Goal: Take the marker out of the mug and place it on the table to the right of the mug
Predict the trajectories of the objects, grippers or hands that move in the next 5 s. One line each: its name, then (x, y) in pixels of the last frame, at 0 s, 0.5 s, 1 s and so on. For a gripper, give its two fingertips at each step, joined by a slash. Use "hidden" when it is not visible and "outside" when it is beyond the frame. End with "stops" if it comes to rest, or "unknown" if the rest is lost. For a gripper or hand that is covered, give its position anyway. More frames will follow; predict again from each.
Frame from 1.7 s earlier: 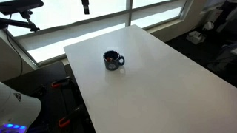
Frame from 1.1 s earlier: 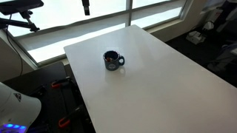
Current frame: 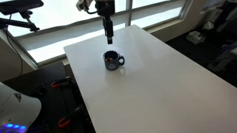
gripper: (111, 43)/(108, 35) (114, 48)/(109, 40) (116, 50)/(109, 41) (113, 54)/(106, 46) (109, 64)/(101, 57) (108, 67)/(101, 60) (109, 67)/(101, 60) (108, 69)/(100, 61) (106, 66)/(97, 57) (106, 51)/(97, 43) (111, 41)/(102, 33)

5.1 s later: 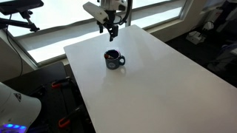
gripper: (111, 41)/(102, 33) (113, 44)/(104, 37) (113, 48)/(105, 40) (113, 50)/(106, 42) (113, 51)/(106, 44) (113, 54)/(107, 46) (113, 54)/(107, 47) (112, 55)/(106, 47) (112, 55)/(106, 47) (112, 55)/(106, 47) (112, 59)/(106, 50)

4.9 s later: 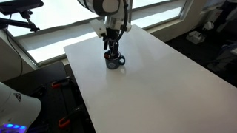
dark blue mug: (113, 59) (114, 58) (115, 57) (115, 57) (115, 56) stops
marker with red cap: (111, 58) (113, 58) hidden hidden hidden hidden (116, 55) (116, 54) (116, 54) hidden hidden
gripper: (112, 58)/(106, 50) (116, 62)/(113, 57) (116, 59)/(115, 58) (114, 58)/(114, 58) (116, 59)/(113, 54) (118, 60)/(113, 53) (120, 59)/(114, 52) (118, 59)/(114, 55) (119, 60)/(113, 53) (117, 63)/(111, 56) (121, 58)/(114, 51)

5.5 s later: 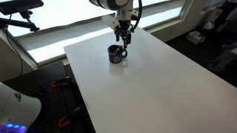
marker with red cap: (117, 52) (117, 52) (117, 52) (117, 52) (117, 52) (117, 52) (116, 51) (110, 34) (102, 12) (114, 18) (127, 37)
gripper: (125, 48)/(118, 41) (126, 48)/(119, 42) (125, 50)/(118, 43) (123, 50)/(119, 46) (122, 49)/(120, 47) (122, 48)/(120, 46) (121, 47)/(120, 46) (116, 29)/(114, 28) (108, 5)/(106, 4) (120, 10)/(118, 9) (134, 30)/(133, 29)

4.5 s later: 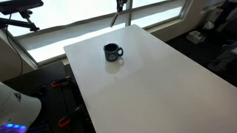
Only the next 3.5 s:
marker with red cap: (115, 19) (128, 38) (129, 54) (126, 67) (127, 71) (129, 75) (131, 79) (132, 83)
gripper: (121, 11)/(119, 10) (134, 31)/(133, 30) (135, 49)/(134, 47) (132, 63)/(131, 61) (133, 66)/(131, 63) (136, 66)/(132, 59) (141, 60)/(136, 53) (143, 51)/(137, 44)

